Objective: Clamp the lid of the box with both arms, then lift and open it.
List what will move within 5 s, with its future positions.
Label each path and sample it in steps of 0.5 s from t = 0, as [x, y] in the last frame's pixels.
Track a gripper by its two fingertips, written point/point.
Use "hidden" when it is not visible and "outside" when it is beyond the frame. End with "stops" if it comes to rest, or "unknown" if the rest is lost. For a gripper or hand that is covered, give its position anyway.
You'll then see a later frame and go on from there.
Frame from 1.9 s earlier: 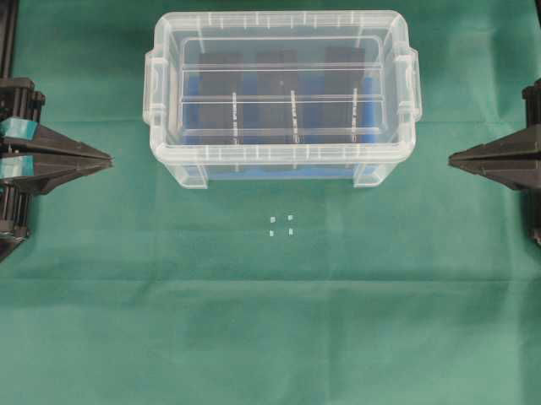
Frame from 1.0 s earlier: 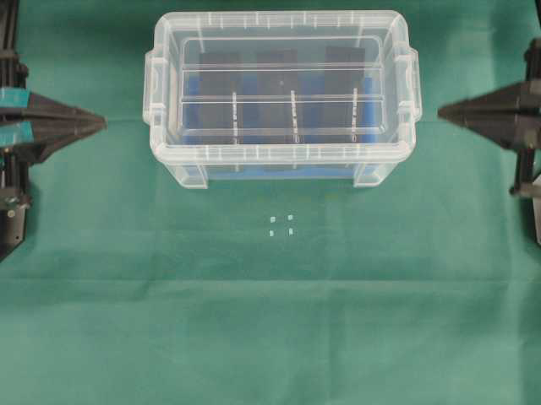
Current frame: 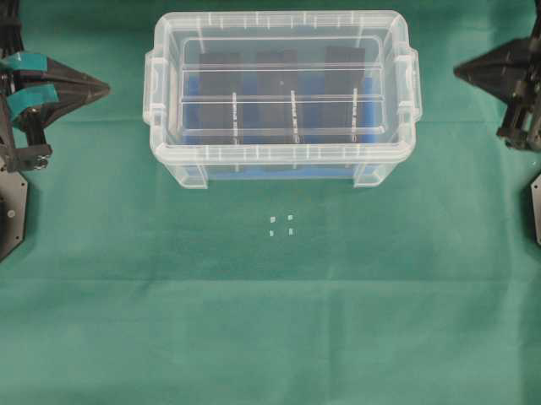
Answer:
robot's left gripper: [103, 82]/[103, 82] [84, 110]/[84, 110] [83, 115]/[83, 115] [97, 127]/[97, 127] [92, 130]/[92, 130] [89, 131]/[89, 131] [106, 127]/[106, 127] [149, 109]/[149, 109] [150, 111]/[150, 111] stops
robot's right gripper: [463, 63]/[464, 60] [494, 85]/[496, 83] [489, 87]/[490, 85] [467, 95]/[468, 93] [464, 97]/[465, 94] [470, 100]/[471, 97] [458, 96]/[458, 93] [418, 92]/[418, 90] [411, 94]/[411, 91] stops

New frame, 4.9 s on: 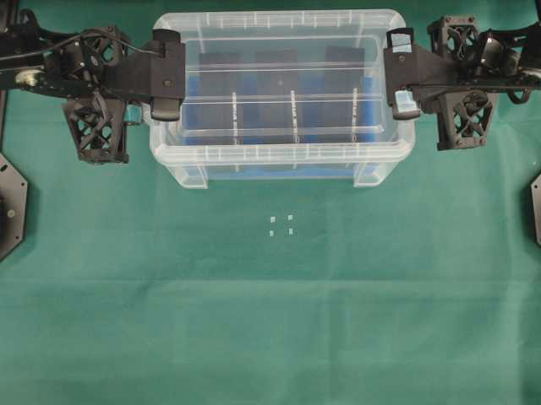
clear plastic box lid: [281, 84] [282, 79] [281, 69] [280, 64] [281, 89] [279, 140] [277, 196] [275, 249] [276, 270] [278, 274] [278, 275]
robot's left gripper: [154, 111]/[154, 111] [151, 108]/[151, 108] [143, 102]/[143, 102] [138, 96]/[138, 96] [139, 122]/[139, 122] [138, 169]/[138, 169] [134, 232]/[134, 232] [128, 263]/[128, 263] [131, 286]/[131, 286] [137, 287]/[137, 287] [144, 286]/[144, 286]
robot's right gripper: [409, 94]/[410, 91] [412, 85]/[412, 82] [417, 66]/[417, 64] [419, 62]/[420, 59] [421, 92]/[421, 89] [419, 142]/[420, 139] [423, 212]/[423, 209] [420, 255]/[421, 252] [418, 276]/[418, 273] [418, 275]/[419, 272] [411, 281]/[411, 278]

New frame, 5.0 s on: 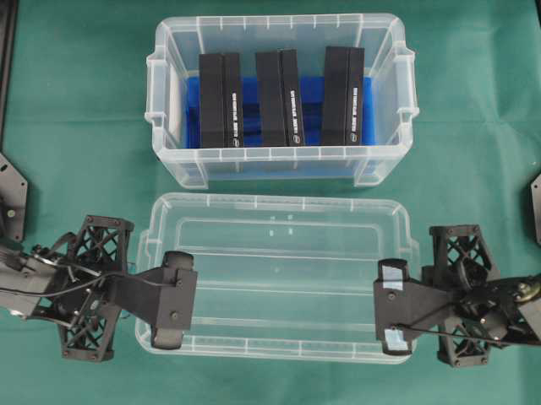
robot's left gripper: [144, 286]/[144, 286] [158, 293]/[158, 293] [159, 293]/[159, 293] [152, 292]/[152, 292] [128, 292]/[128, 292] [129, 344]/[129, 344] [145, 315]/[145, 315] [154, 203]/[154, 203] [144, 124]/[144, 124] [149, 113]/[149, 113] [148, 112]/[148, 113]
robot's right gripper: [411, 281]/[411, 278] [403, 282]/[403, 279] [400, 285]/[400, 282] [414, 276]/[414, 273] [437, 270]/[437, 268] [415, 318]/[415, 315] [399, 286]/[399, 283] [398, 145]/[399, 141] [391, 96]/[392, 93] [395, 80]/[396, 77] [403, 77]/[404, 74]

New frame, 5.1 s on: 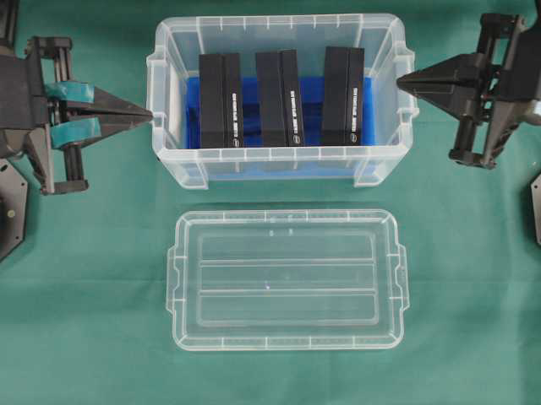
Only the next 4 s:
robot's left gripper: [147, 112]/[147, 112] [142, 138]/[142, 138] [142, 156]/[142, 156] [142, 156]/[142, 156] [142, 156]/[142, 156] [142, 152]/[142, 152] stops
robot's right gripper: [405, 77]/[406, 74] [410, 87]/[411, 84] [406, 113]/[407, 110] [406, 119]/[406, 116] stops

